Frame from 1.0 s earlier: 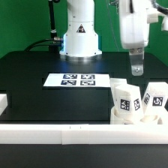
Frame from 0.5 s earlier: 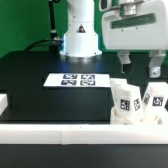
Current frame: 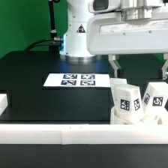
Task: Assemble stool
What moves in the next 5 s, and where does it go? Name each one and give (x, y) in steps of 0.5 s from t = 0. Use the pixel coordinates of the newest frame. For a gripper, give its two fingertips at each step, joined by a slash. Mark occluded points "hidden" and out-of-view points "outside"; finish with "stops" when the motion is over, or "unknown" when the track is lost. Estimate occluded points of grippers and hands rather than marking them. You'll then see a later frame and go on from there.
white stool leg: (120, 94) (120, 94) (120, 94) (120, 94) (120, 94) (120, 94) (120, 94) (119, 94) (117, 94) (119, 93) (122, 92)
round white stool seat: (135, 118) (135, 118) (135, 118) (135, 118) (135, 118) (135, 118) (135, 118) (135, 118) (131, 118) (133, 118) (135, 117)
gripper: (124, 78)/(159, 78) (121, 79)/(155, 78) (119, 79)/(150, 77) (117, 81)/(147, 78) (116, 84)/(141, 79) (116, 90)/(136, 82) (118, 96)/(138, 87) (125, 94)/(136, 90) (123, 91)/(140, 92) (129, 89)/(145, 95) (130, 91)/(140, 98)

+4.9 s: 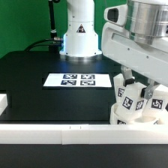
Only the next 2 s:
white stool leg: (132, 102) (133, 104) (136, 105) (144, 104) (149, 104)
white stool leg: (122, 92) (121, 93) (119, 94) (117, 96) (116, 98)
white stool leg: (155, 102) (155, 101) (154, 99) (146, 95) (140, 93)
gripper: (131, 90)/(143, 97) (134, 92)/(136, 97) (142, 93)/(137, 97) (153, 93)/(144, 96) (159, 91)/(147, 94)

